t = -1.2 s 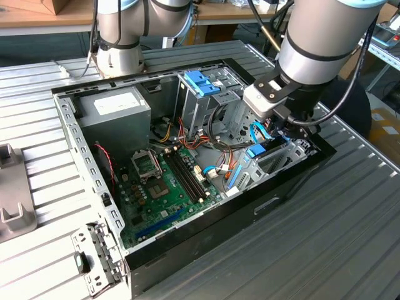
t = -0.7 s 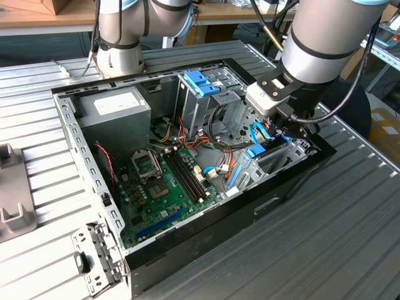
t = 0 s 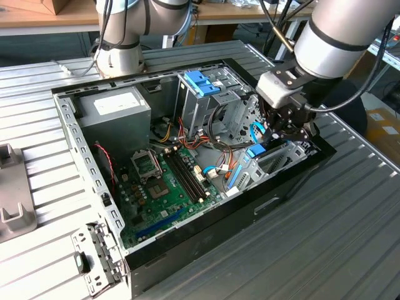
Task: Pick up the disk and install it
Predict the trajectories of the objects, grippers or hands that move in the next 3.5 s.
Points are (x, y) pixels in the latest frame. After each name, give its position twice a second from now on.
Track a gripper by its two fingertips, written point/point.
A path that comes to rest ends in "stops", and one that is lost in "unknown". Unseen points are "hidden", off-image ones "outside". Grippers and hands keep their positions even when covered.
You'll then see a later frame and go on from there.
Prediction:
gripper: (271, 137)/(271, 137) (270, 140)/(270, 140) (273, 141)/(273, 141) (274, 141)/(274, 141) (274, 139)/(274, 139) (275, 137)/(275, 137) (278, 135)/(278, 135) (282, 133)/(282, 133)

